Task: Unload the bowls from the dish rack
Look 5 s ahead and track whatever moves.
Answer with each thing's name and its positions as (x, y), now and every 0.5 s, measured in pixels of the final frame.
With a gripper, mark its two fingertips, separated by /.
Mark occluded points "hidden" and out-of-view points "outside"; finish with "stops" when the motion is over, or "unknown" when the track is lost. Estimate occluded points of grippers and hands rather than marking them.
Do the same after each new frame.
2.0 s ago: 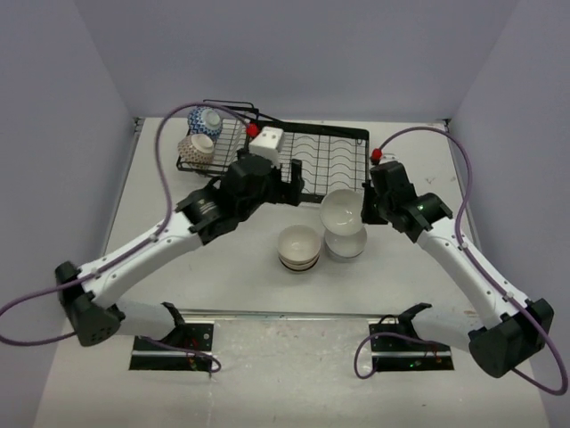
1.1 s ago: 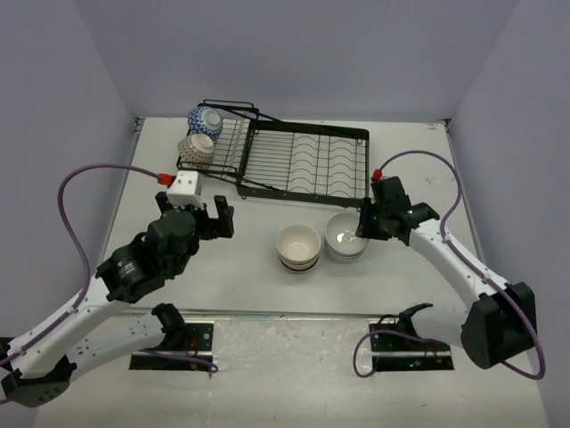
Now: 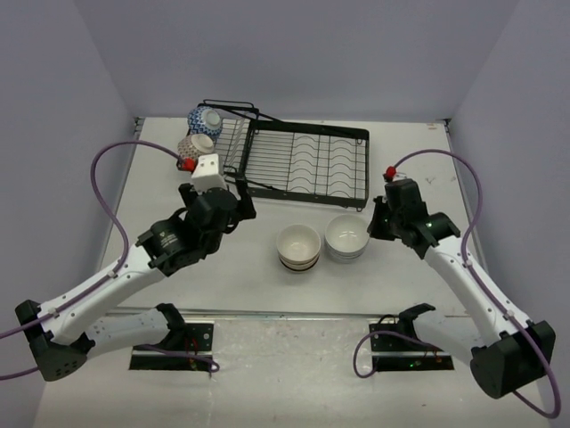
brown patterned bowl: (196, 151) hidden (196, 151) (196, 151) (196, 151) (196, 151) (196, 151) (198, 152) (201, 156) (204, 158) (205, 160)
robot's left gripper: (211, 198)/(247, 193) (172, 144)/(199, 125) (166, 143)/(179, 126) (171, 139)/(182, 123) (178, 145)/(187, 128) (184, 148)/(190, 132) (185, 146)/(188, 130) (186, 148)/(187, 132) (189, 153)/(188, 137) (192, 156)/(189, 139) (196, 160)/(191, 143)
robot's right gripper: (369, 229)/(371, 229) (371, 209)/(383, 209) (360, 221)/(372, 219) (357, 222)/(370, 219) (354, 222)/(367, 219) (352, 223)/(365, 219) (351, 224)/(363, 220) stops

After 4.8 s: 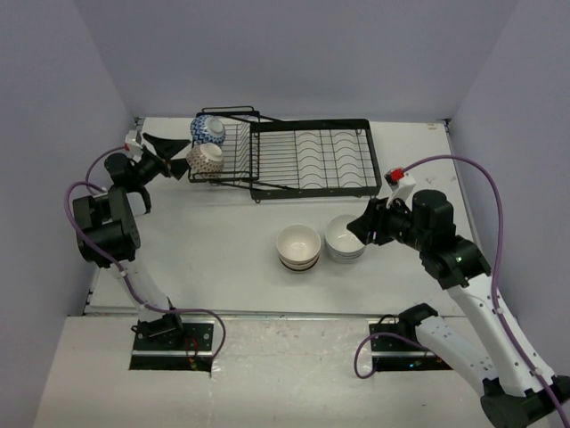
brown patterned bowl: (205, 160) (206, 160) (207, 160) (207, 160) (210, 158) (216, 155) (228, 120) (228, 164) (221, 233) (223, 240) (222, 245)
robot's left gripper: (194, 158)/(190, 142) (199, 160)/(194, 144) (199, 161)/(195, 150) (200, 158)/(198, 152) (203, 152)/(202, 150) (214, 144)/(214, 143) (222, 119)/(222, 119) (274, 140)/(275, 140) (237, 243)/(239, 243) (240, 248)/(241, 248) (229, 235)/(253, 242)
robot's right gripper: (349, 225)/(361, 221) (348, 225)/(360, 221) (348, 226)/(360, 222) (347, 226)/(359, 222) (347, 227)/(359, 222) (346, 227)/(358, 223) (346, 227)/(358, 222) (351, 224)/(369, 218) (352, 222)/(381, 215) stops

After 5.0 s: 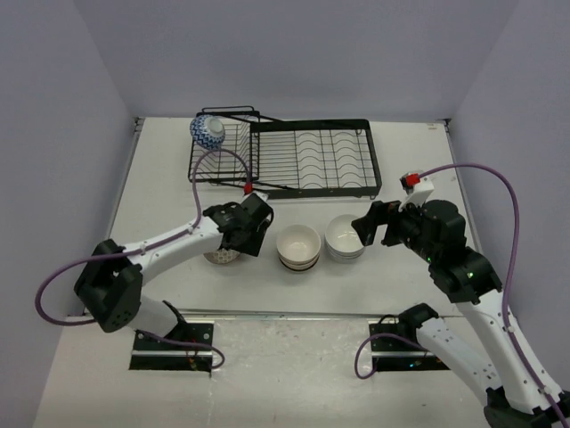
blue patterned bowl with red interior: (208, 132) (208, 132) (208, 132) (208, 132) (208, 132) (208, 132) (208, 132) (209, 131) (210, 131) (214, 121) (245, 93)
robot's left gripper: (229, 241)/(251, 248) (192, 140)/(218, 128) (184, 131)/(191, 114) (186, 137)/(189, 121) (190, 134)/(188, 118) (193, 133)/(188, 118) (196, 128)/(189, 116) (198, 126)/(194, 121) (201, 121)/(200, 120) (209, 111)/(208, 111) (219, 82)/(219, 82)
robot's right gripper: (353, 222)/(383, 215) (353, 222)/(383, 215) (350, 224)/(379, 216) (346, 226)/(374, 218) stops

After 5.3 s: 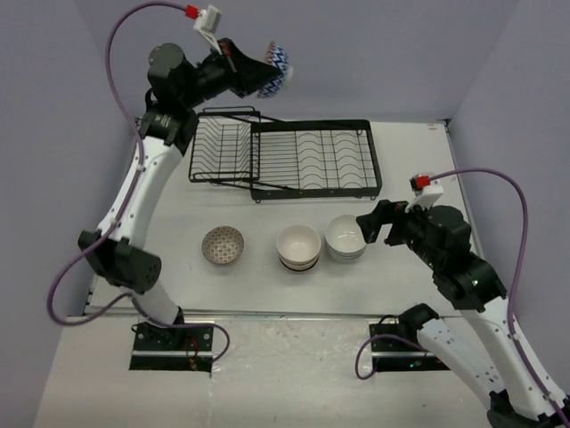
blue patterned bowl with red interior: (275, 70) hidden hidden hidden (220, 243) hidden hidden hidden (216, 244) stops
robot's left gripper: (276, 69)/(277, 69) (249, 216)/(251, 217) (237, 244)/(238, 244) (236, 246)/(237, 247) (233, 243)/(238, 245) (231, 240)/(238, 242) (234, 245)/(235, 245) (226, 241)/(239, 244) (181, 212)/(216, 205) (126, 221)/(162, 204) (133, 227)/(168, 212)
robot's right gripper: (358, 217)/(389, 213) (363, 215)/(394, 211) (357, 216)/(388, 212) (355, 218)/(386, 214) (353, 220)/(383, 215) (352, 220)/(382, 214) (352, 220)/(382, 214) (351, 221)/(381, 215) (369, 214)/(403, 213) (402, 220)/(438, 223) (397, 221)/(434, 223)

